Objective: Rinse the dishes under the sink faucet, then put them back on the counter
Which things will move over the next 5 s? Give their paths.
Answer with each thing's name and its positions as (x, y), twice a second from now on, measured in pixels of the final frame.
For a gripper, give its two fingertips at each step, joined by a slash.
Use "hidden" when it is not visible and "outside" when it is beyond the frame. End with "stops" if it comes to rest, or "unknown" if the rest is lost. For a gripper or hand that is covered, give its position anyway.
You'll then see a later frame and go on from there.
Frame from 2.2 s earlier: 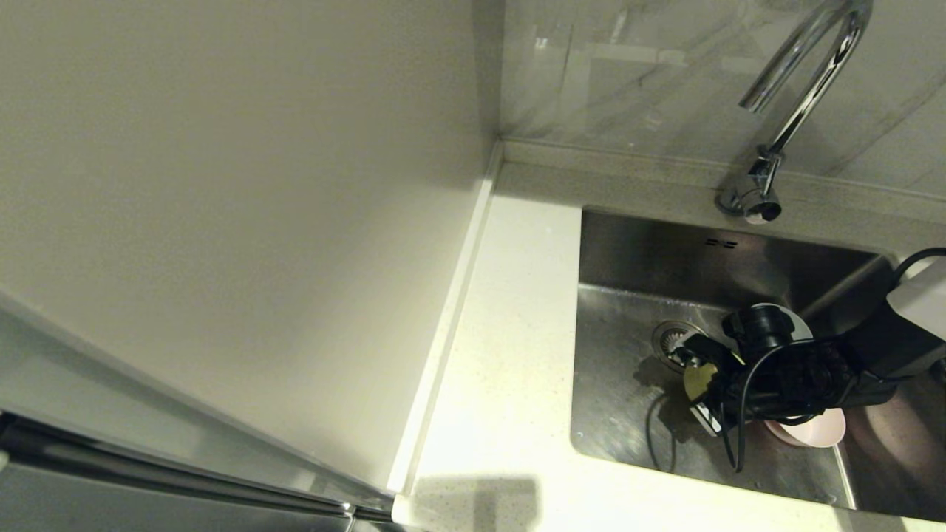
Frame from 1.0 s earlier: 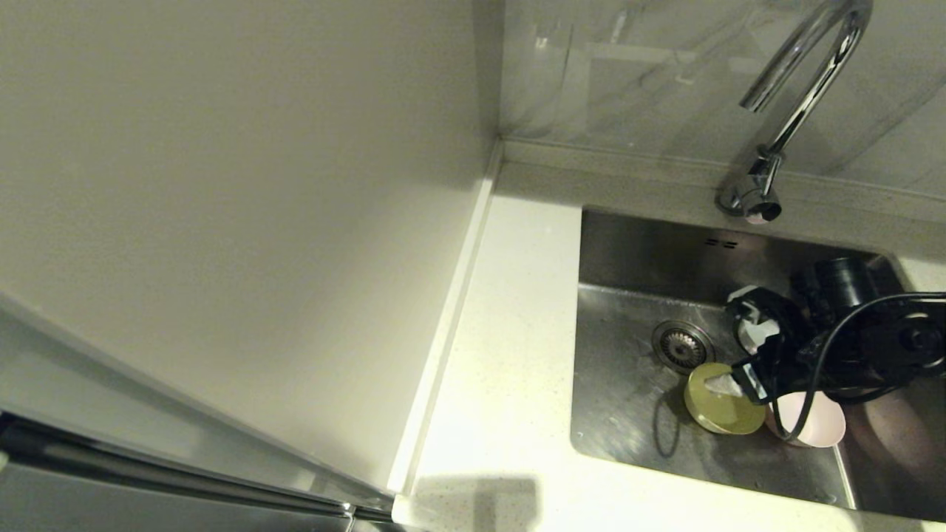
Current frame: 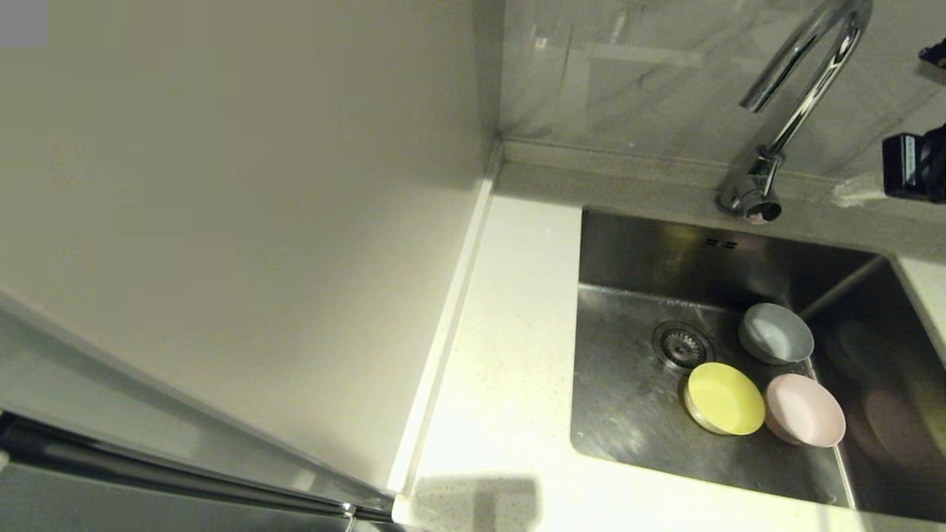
robot's right gripper: (837, 198)/(839, 199) outside (890, 250)/(892, 251) (872, 211)/(873, 212) (830, 185)/(830, 187) (825, 138)/(824, 139) (808, 147)/(808, 149) (787, 170)/(787, 172) (771, 164)/(771, 165) (816, 159)/(816, 160) (827, 155)/(827, 156)

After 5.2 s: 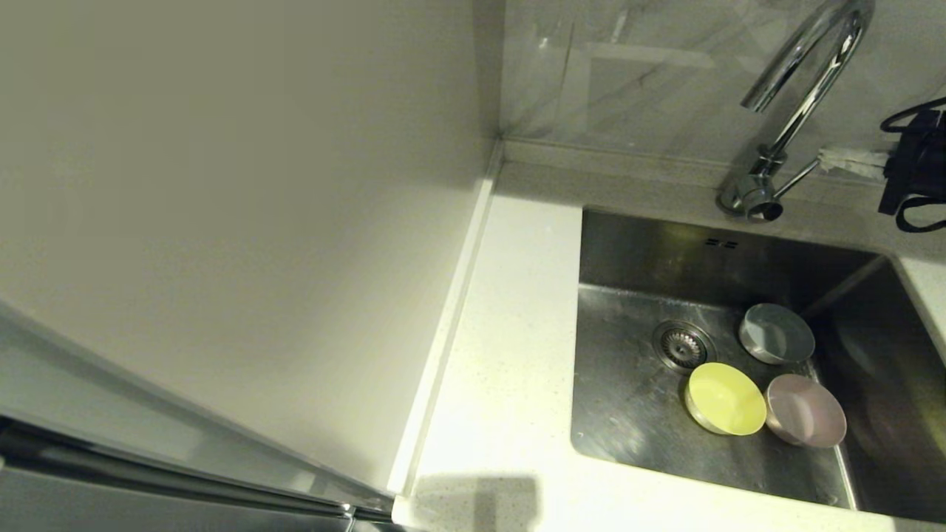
robot's right gripper: (820, 154)/(820, 156) (811, 143)/(811, 144) (804, 148)/(804, 149) (800, 163)/(800, 164) (801, 171)/(801, 172) (828, 144)/(828, 145) (921, 157)/(923, 157) outside outside outside outside

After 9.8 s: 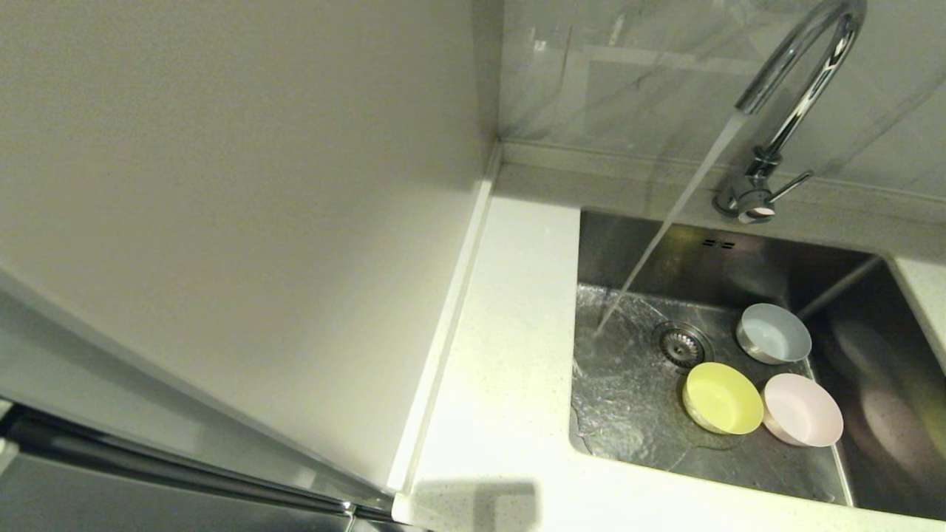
robot's right gripper: outside outside outside outside outside outside outside (911, 253)/(913, 254) (869, 245)/(870, 247) (844, 242)/(844, 243) (812, 222)/(812, 223)

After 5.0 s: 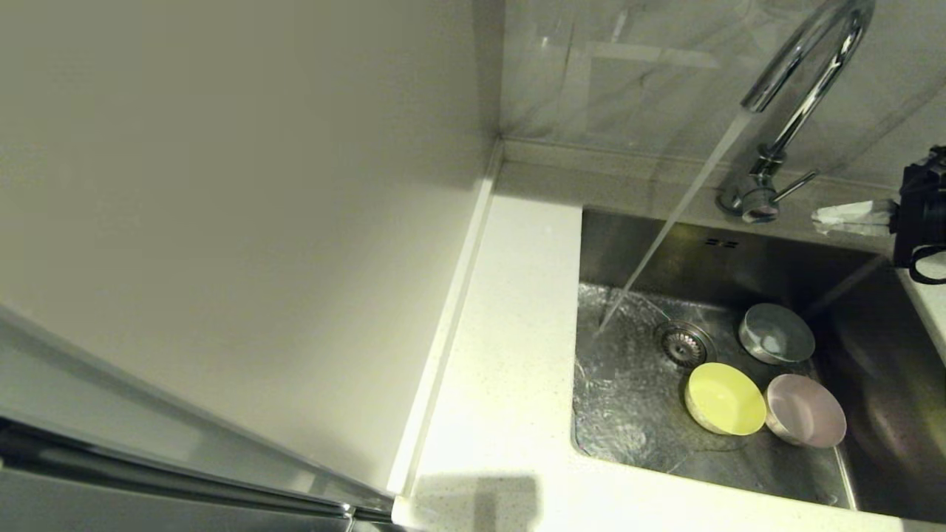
robot's right gripper: (812, 222)/(812, 223) (795, 214)/(795, 215) (793, 203)/(793, 204) (797, 174)/(797, 176) (800, 174)/(800, 176) (858, 158)/(857, 159) (883, 246)/(884, 247) (919, 298)/(920, 298) (870, 316)/(871, 315) (843, 351)/(863, 331) (835, 368)/(868, 331)

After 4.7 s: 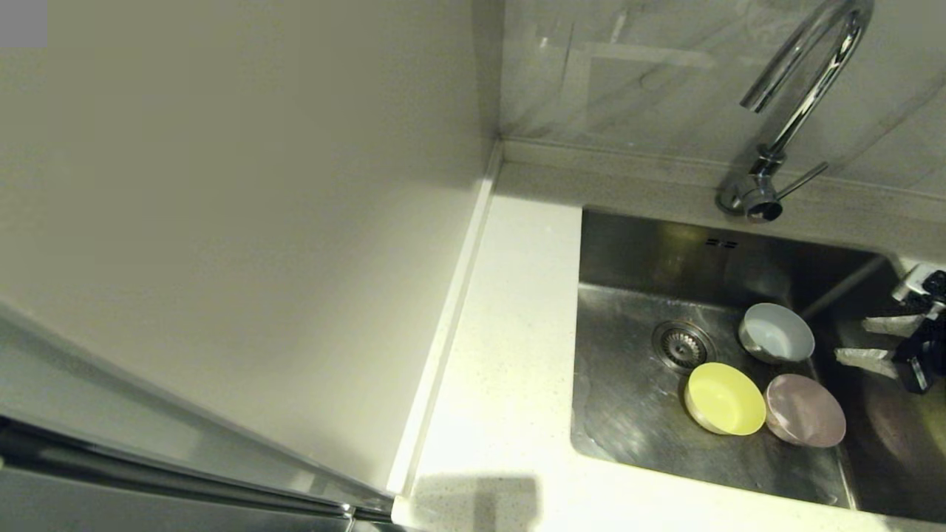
robot's right gripper: (836, 355)/(860, 330) (840, 387)/(871, 344) (798, 405)/(828, 362) (769, 398)/(802, 356) (760, 379)/(800, 342) (754, 384)/(803, 356) (721, 362)/(776, 347) (712, 327)/(768, 320) (722, 332)/(777, 326) (719, 331)/(772, 326) (727, 337)/(763, 333)

